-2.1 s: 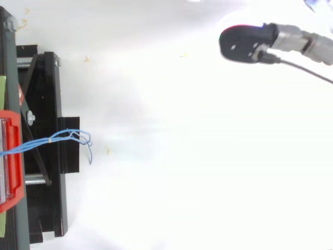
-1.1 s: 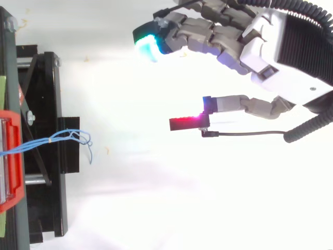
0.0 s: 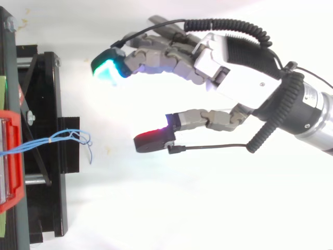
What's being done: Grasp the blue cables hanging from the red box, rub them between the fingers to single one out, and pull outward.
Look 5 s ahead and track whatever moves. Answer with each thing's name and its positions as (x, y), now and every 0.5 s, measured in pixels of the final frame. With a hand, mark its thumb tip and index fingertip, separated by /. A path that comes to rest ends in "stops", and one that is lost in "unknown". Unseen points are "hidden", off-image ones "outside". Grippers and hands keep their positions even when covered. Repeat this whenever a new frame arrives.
blue cables: (51, 141) (51, 141) (51, 144) (52, 157) (51, 155) (52, 165) (52, 178) (53, 185) (53, 181) (53, 181) (53, 190)
five-fingered robot hand: (135, 132)/(101, 81) (122, 143)/(88, 91) (106, 162)/(68, 117) (100, 180)/(60, 145) (96, 169)/(61, 140) (92, 189)/(60, 161) (90, 216)/(59, 188) (86, 224)/(60, 200) (80, 204)/(64, 188) (75, 191)/(66, 181) (71, 204)/(57, 192)

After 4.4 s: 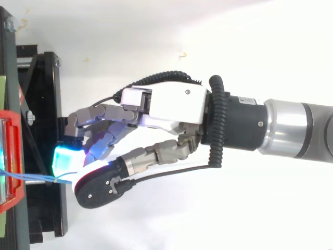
blue cables: (54, 179) (53, 188) (52, 198) (53, 196) (52, 199) (49, 192) (45, 187) (46, 186) (47, 186) (48, 193) (48, 206)
five-fingered robot hand: (76, 188)/(67, 179) (72, 202)/(59, 190) (67, 215)/(51, 202) (86, 214)/(70, 198) (76, 217)/(52, 199) (73, 211)/(44, 191) (68, 205)/(36, 179) (64, 201)/(35, 168) (74, 195)/(48, 161) (78, 210)/(52, 182) (77, 239)/(52, 223)

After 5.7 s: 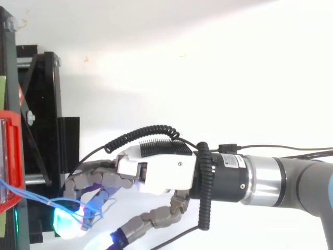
blue cables: (56, 204) (58, 201) (57, 201) (60, 190) (61, 181) (62, 180) (63, 180) (66, 184) (68, 188) (68, 187) (67, 185)
five-fingered robot hand: (85, 249)/(69, 234) (81, 246)/(65, 228) (75, 249)/(57, 232) (79, 219)/(65, 204) (79, 194)/(68, 184) (68, 198)/(58, 193) (66, 198)/(59, 194) (70, 208)/(64, 202) (74, 218)/(68, 208) (68, 207)/(69, 208) (62, 197)/(70, 207)

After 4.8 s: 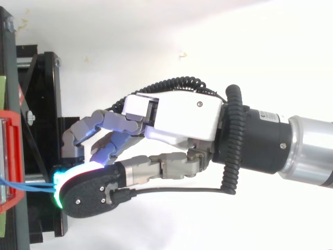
blue cables: (68, 185) (67, 185) (67, 184) (68, 188) (69, 190) (70, 187) (69, 181) (68, 174) (67, 167) (66, 163) (66, 160)
five-fingered robot hand: (61, 192)/(69, 207) (64, 204)/(70, 206) (60, 196)/(70, 204) (63, 206)/(70, 205) (69, 217)/(69, 206) (72, 216)/(69, 206) (69, 203)/(73, 202) (67, 189)/(75, 196) (71, 181)/(74, 187) (67, 178)/(70, 183) (62, 174)/(68, 178)

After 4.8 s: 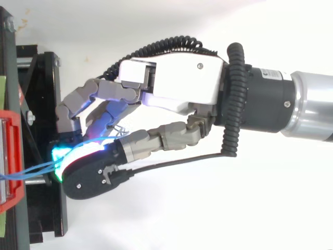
blue cables: (66, 160) (67, 159) (68, 158) (70, 152) (72, 147) (72, 146) (73, 146) (75, 144) (78, 139) (79, 137) (80, 136)
five-fingered robot hand: (62, 174)/(68, 179) (62, 174)/(67, 177) (62, 174)/(67, 174) (68, 165)/(74, 162) (74, 156)/(82, 149) (90, 165)/(83, 149) (79, 158)/(88, 152) (94, 161)/(95, 148) (95, 148)/(104, 139) (86, 143)/(104, 138) (105, 151)/(107, 134)

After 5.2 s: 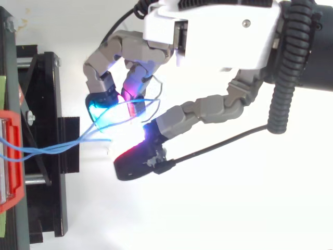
blue cables: (81, 135) (81, 134) (81, 134) (81, 127) (81, 126) (81, 129) (80, 123) (78, 117) (76, 121) (78, 122) (76, 119)
five-fingered robot hand: (112, 155)/(108, 132) (88, 137)/(106, 131) (101, 143)/(106, 131) (102, 148)/(107, 130) (98, 136)/(108, 126) (114, 155)/(109, 129) (102, 142)/(104, 121) (91, 124)/(94, 104) (109, 134)/(90, 107) (104, 136)/(91, 108) (109, 127)/(94, 101)

